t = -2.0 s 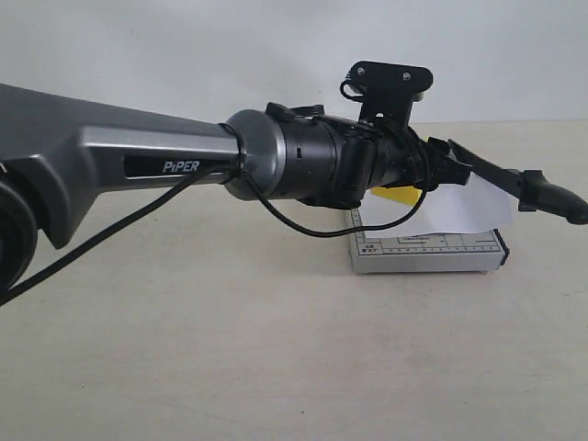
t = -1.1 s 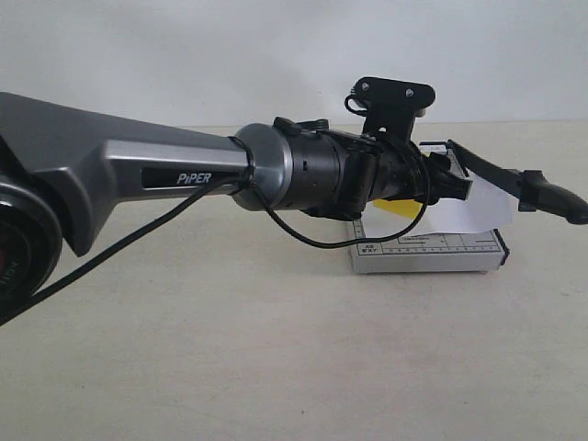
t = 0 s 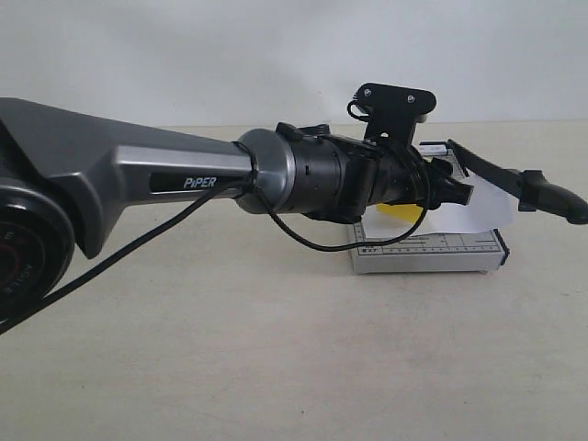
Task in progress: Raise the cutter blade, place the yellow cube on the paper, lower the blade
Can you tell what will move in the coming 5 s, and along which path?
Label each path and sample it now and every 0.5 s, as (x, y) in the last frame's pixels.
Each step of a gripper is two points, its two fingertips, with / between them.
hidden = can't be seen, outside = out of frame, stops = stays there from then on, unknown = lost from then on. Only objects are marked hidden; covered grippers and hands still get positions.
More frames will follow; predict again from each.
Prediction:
left gripper: (391, 180)/(431, 188) (388, 179)/(429, 187) (383, 178)/(431, 185) (378, 170)/(442, 177) (370, 137)/(437, 143) (283, 99)/(351, 102) (129, 66)/(195, 68) outside outside outside outside

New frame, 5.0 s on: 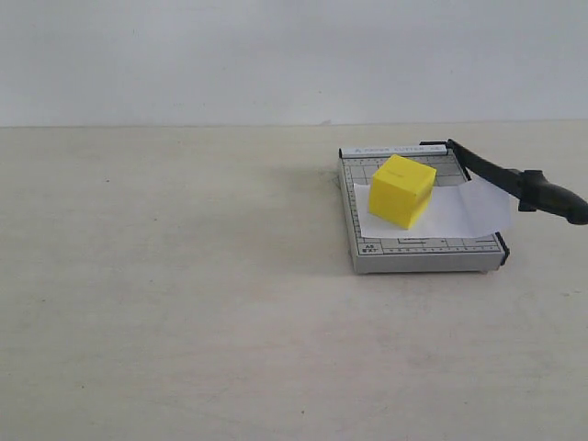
right gripper: outside outside outside outside outside outside outside (575, 160)/(582, 129) (542, 170)/(552, 138) (532, 188)/(534, 160) (533, 200)/(526, 176)

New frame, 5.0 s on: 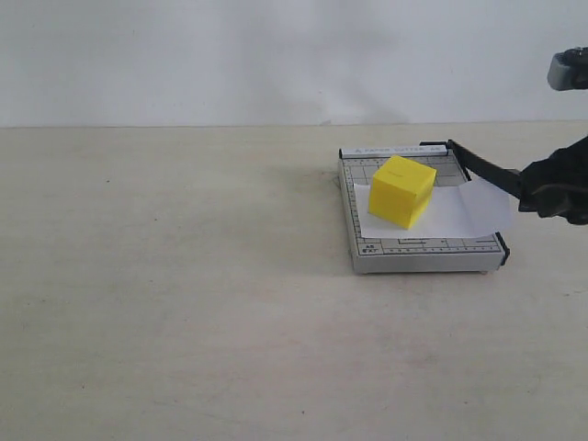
black cutter blade arm: (524, 186) (524, 187) (522, 207) (516, 227) (514, 232) (519, 221) stops
right gripper: (533, 200)/(526, 176) (534, 202)/(526, 178) (527, 232)/(535, 209) (516, 261)/(530, 239) (512, 269)/(528, 247) (518, 252)/(533, 231) (521, 243)/(537, 221) (535, 200)/(558, 172) (584, 134)/(585, 111) outside outside

